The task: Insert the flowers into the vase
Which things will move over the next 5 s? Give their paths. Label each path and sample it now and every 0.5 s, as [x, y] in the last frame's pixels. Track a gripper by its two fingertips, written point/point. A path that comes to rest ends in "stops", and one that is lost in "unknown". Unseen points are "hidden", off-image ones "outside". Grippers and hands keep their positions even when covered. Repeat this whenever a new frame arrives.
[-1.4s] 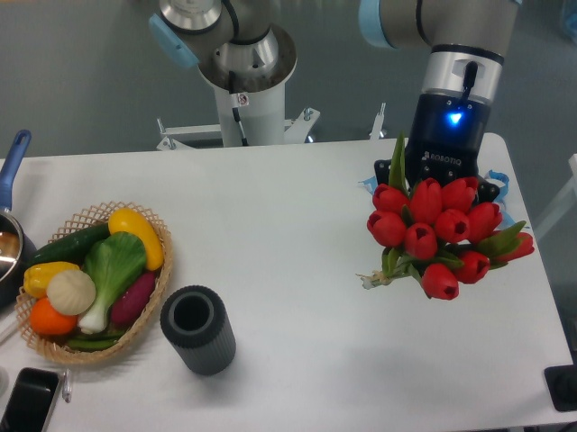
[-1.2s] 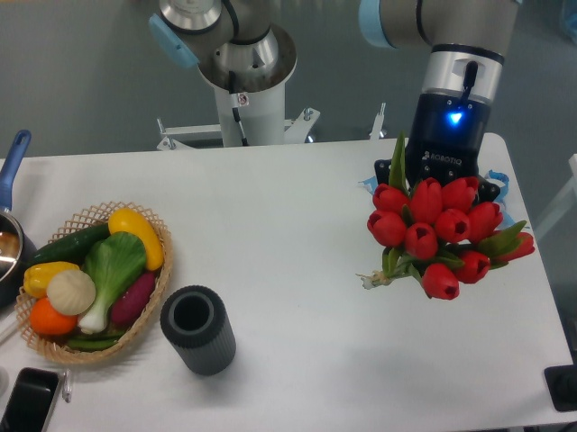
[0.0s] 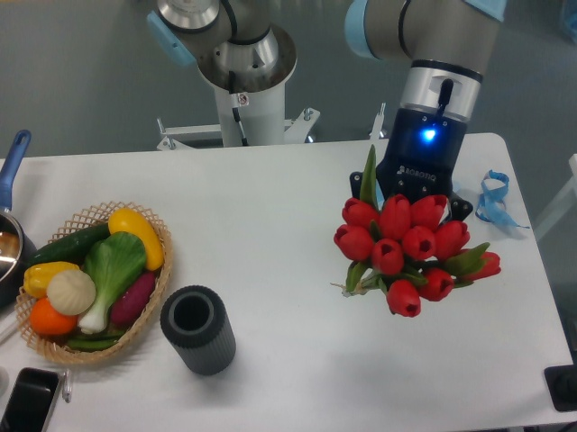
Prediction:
red tulip bouquet: [406, 250] [359, 255] [316, 260] [254, 255] [213, 258] [197, 268] [182, 279] [174, 290] [175, 301] stops
gripper: [401, 275]/[369, 266] [360, 284]/[328, 273] [324, 287]/[292, 274] [264, 283]/[233, 267] [220, 287]/[190, 269] [207, 298]/[179, 279] [196, 305]/[169, 286] [187, 307]/[162, 288] [192, 315]/[170, 296] stops

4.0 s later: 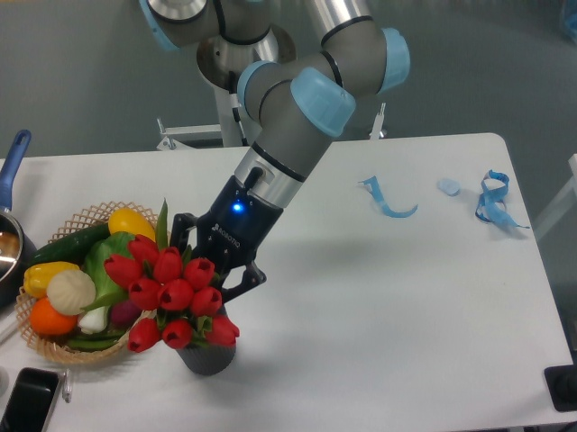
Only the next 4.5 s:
gripper: [192, 315]/[170, 296] [191, 315]/[171, 296] [194, 315]/[173, 296] [210, 321]/[170, 283] [234, 313]/[189, 276] [369, 271]/[315, 254] [451, 221]/[390, 207] [446, 178]/[390, 161] [439, 165]/[386, 145] [431, 174]/[380, 152]

